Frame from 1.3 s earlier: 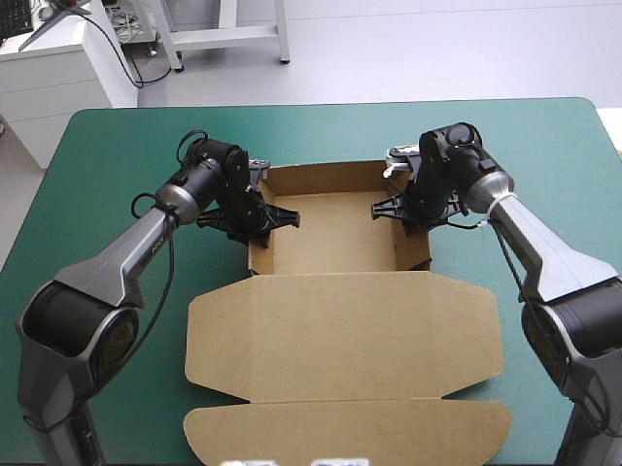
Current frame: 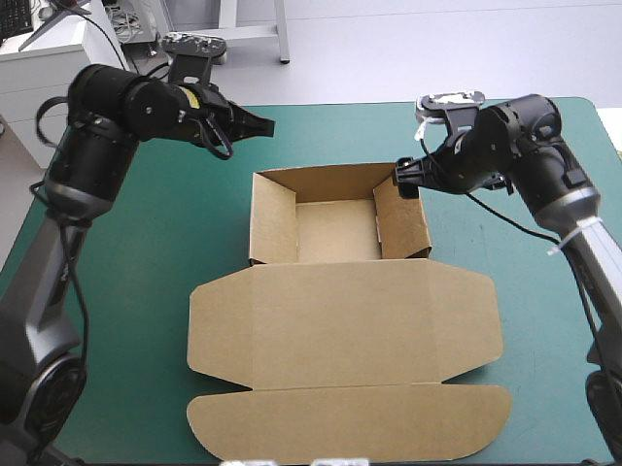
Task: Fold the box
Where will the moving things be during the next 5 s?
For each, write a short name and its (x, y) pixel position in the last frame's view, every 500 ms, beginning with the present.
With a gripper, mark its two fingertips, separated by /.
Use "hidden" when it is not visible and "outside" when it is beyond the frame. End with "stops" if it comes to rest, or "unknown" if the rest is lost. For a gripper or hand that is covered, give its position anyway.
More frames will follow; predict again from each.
brown cardboard box: (345, 320) (345, 320) (347, 320) (423, 297) (500, 275) (559, 261) (547, 271) (539, 274) stops
left gripper: (255, 122)/(273, 128) (204, 217)/(220, 238) (151, 331)/(165, 374) (149, 338)/(162, 382) (146, 344)/(160, 391) (144, 350)/(157, 398) (144, 352)/(157, 400) (144, 353)/(157, 401) (141, 349)/(156, 399) (138, 349)/(153, 406) (137, 354)/(150, 421)
right gripper: (406, 195)/(457, 192) (401, 217)/(454, 213) (385, 224)/(438, 220) (470, 213)/(504, 212) (556, 202)/(571, 203) (620, 199)/(620, 202) (611, 205)/(620, 214) (590, 167)/(620, 179) (527, 164)/(537, 179) (490, 210)/(476, 238) (492, 266)/(476, 311)

